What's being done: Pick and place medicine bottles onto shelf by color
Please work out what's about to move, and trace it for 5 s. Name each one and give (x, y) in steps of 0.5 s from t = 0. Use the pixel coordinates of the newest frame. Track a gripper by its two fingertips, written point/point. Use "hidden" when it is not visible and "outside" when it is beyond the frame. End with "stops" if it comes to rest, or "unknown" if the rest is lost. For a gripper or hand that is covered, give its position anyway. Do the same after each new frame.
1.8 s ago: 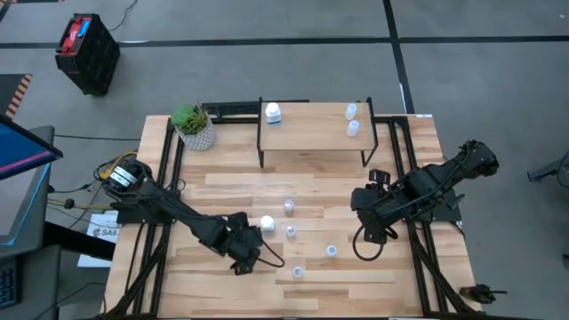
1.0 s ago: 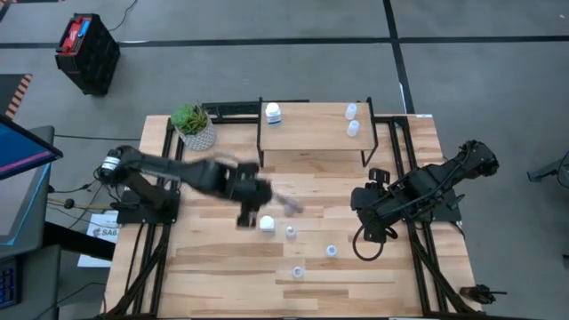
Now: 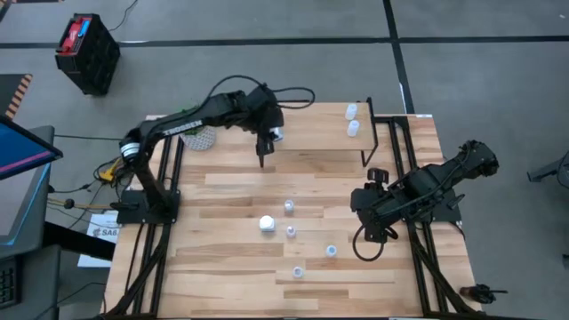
robot's left gripper: (276, 127)/(277, 135) (277, 120)/(277, 132) (277, 118)/(278, 132) (282, 148)/(282, 163) (259, 200)/(259, 214) (267, 214)/(265, 228) (268, 213)/(266, 226) (272, 221)/(269, 234) (271, 227)/(267, 238) (276, 203)/(273, 211) (271, 156)/(270, 164)

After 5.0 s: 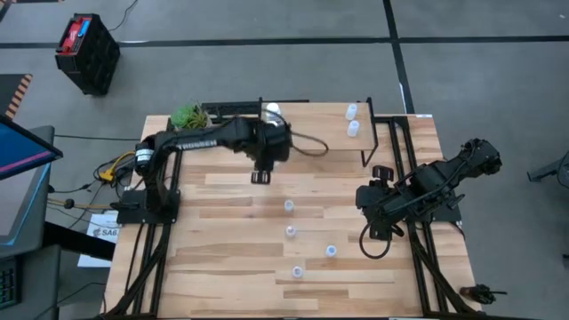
large white bottle with blue label: (272, 132) hidden hidden hidden hidden hidden (273, 121) stops
robot's left gripper: (271, 156)/(270, 164) (269, 138)/(269, 145) (272, 132)/(272, 140) (273, 130)/(273, 142) (271, 126)/(272, 139) (270, 118)/(271, 131) (261, 151)/(259, 164) (240, 172)/(238, 185) (240, 188)/(238, 201) stops
robot's right gripper: (363, 214)/(364, 198) (363, 214)/(364, 198) (363, 214)/(364, 198) (363, 214)/(364, 198) (363, 214)/(364, 198) (363, 214)/(364, 198) (362, 214)/(365, 198) (348, 228)/(351, 213) (337, 244)/(340, 230) (336, 252)/(338, 238) (334, 255)/(334, 241)

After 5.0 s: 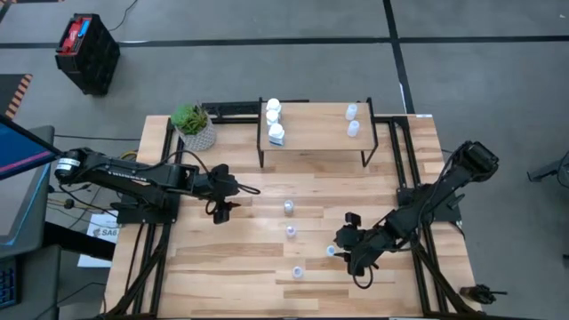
robot's right gripper: (334, 255)/(334, 241) (331, 260)/(329, 246) (320, 261)/(319, 247) (322, 262)/(320, 248) (319, 255)/(319, 246) (309, 226)/(308, 217) (299, 165)/(300, 155) (312, 113)/(318, 106) (334, 91)/(341, 87) (338, 93)/(346, 90) (341, 97)/(348, 94)

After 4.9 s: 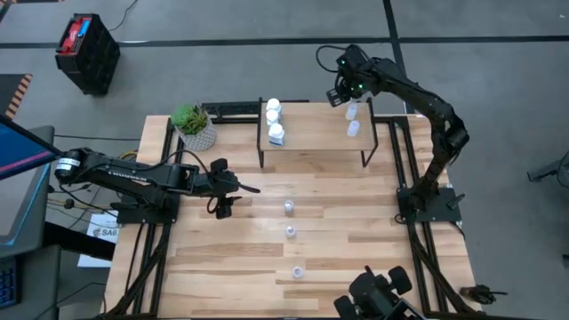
robot's right gripper: (340, 96)/(347, 93) (342, 98)/(350, 96) (343, 103)/(350, 100) (339, 104)/(350, 100) (336, 89)/(348, 85) (310, 125)/(315, 116) (307, 188)/(307, 176) (298, 215)/(296, 204) (296, 226)/(294, 216) (302, 210)/(302, 202) (298, 213)/(299, 206)

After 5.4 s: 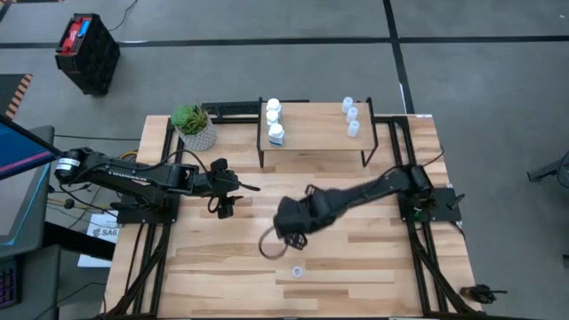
robot's right gripper: (297, 220)/(301, 213) (301, 211)/(306, 205) (302, 191)/(308, 186) (299, 194)/(307, 186) (289, 202)/(300, 192) (286, 207)/(295, 199) (286, 206)/(295, 199) (284, 208)/(293, 201) stops

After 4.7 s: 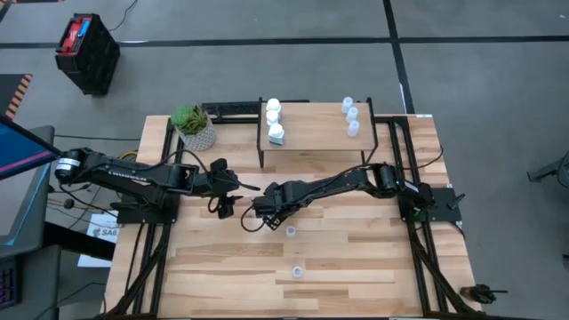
robot's right gripper: (283, 210)/(290, 202) (287, 204)/(291, 197) (297, 164)/(302, 157) (306, 121)/(314, 116) (302, 116)/(309, 111) (305, 115)/(313, 110) (306, 115)/(318, 110) (307, 109)/(318, 104) (305, 113)/(316, 107) (304, 158)/(310, 145) (301, 214)/(299, 198)

